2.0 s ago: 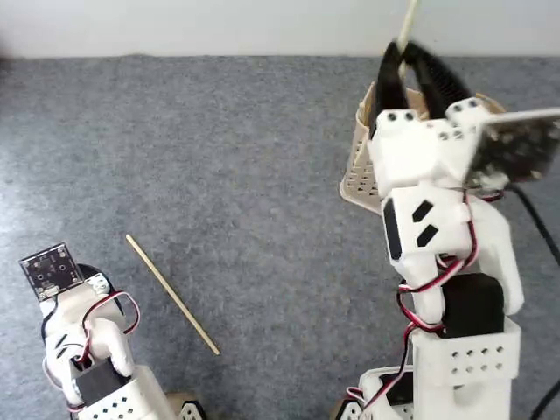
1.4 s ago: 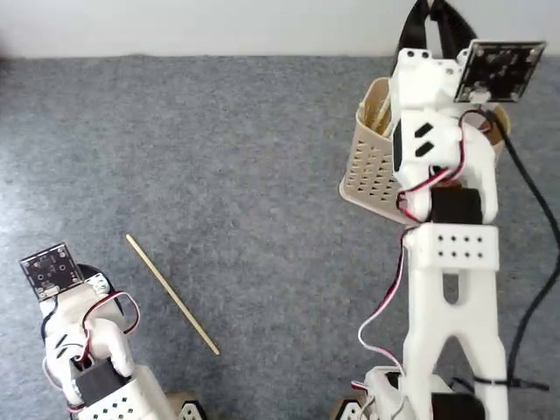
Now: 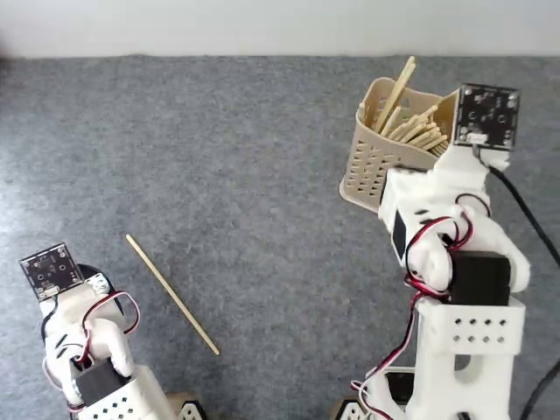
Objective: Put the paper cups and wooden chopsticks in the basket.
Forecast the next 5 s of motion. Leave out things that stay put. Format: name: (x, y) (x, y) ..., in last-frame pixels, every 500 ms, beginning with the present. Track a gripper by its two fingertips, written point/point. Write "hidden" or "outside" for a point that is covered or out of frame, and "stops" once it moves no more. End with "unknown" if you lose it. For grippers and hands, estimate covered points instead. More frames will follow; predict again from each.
wooden chopstick: (172, 294) (172, 294) (172, 294) (172, 294) (172, 294) (172, 294) (172, 294) (166, 301) (156, 314) (156, 312) (159, 307)
left gripper: (70, 267)/(77, 264) (83, 263)/(91, 261) (101, 260)/(120, 259) (120, 258)/(149, 256) (125, 260)/(158, 257) (122, 267)/(155, 261) (119, 273)/(153, 264) (121, 275)/(150, 266) (128, 274)/(147, 268) (140, 261)/(157, 260) (134, 230)/(159, 230)
right gripper: (398, 170)/(426, 175) (403, 240)/(420, 243) (401, 255)/(415, 257) (400, 270)/(409, 270) (398, 281)/(405, 280) (394, 287)/(401, 287) (390, 294)/(398, 294) stops

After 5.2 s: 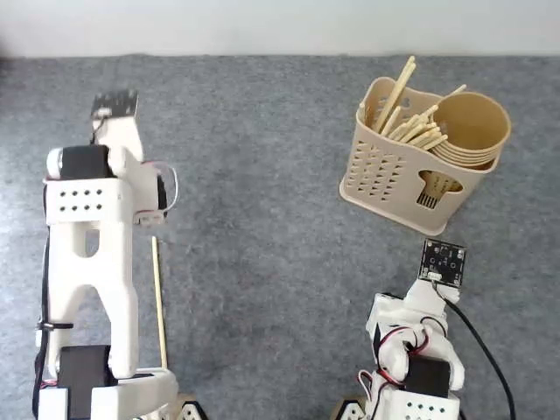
wooden chopstick: (159, 307) (159, 307) (159, 307) (155, 305) (163, 289) (183, 263) (210, 237) (230, 214) (261, 182) (293, 149) (320, 119)
left gripper: (125, 214)/(157, 213) (132, 234)/(160, 233) (139, 253)/(163, 253) (143, 254)/(156, 254) (153, 231)/(161, 231) (169, 198)/(178, 198) (193, 173)/(203, 172) (206, 159)/(218, 157) (222, 146)/(237, 145) (249, 116)/(266, 117) (282, 80)/(297, 79)

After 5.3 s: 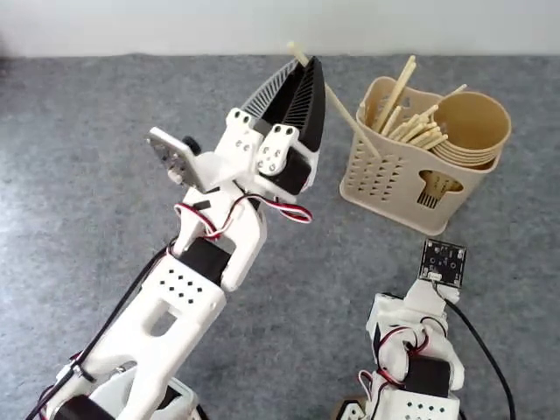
wooden chopstick: (336, 102) (344, 79) (353, 53) (369, 122) stops
left gripper: (301, 58)/(316, 57) (306, 36)/(321, 34) (320, 11)/(335, 9) (357, 59)/(374, 63) (357, 60)/(394, 73) (290, 111)/(317, 120) (224, 163)/(240, 167) (157, 214)/(163, 214) (160, 242)/(166, 241) (162, 269)/(170, 268) (164, 285)/(172, 284)

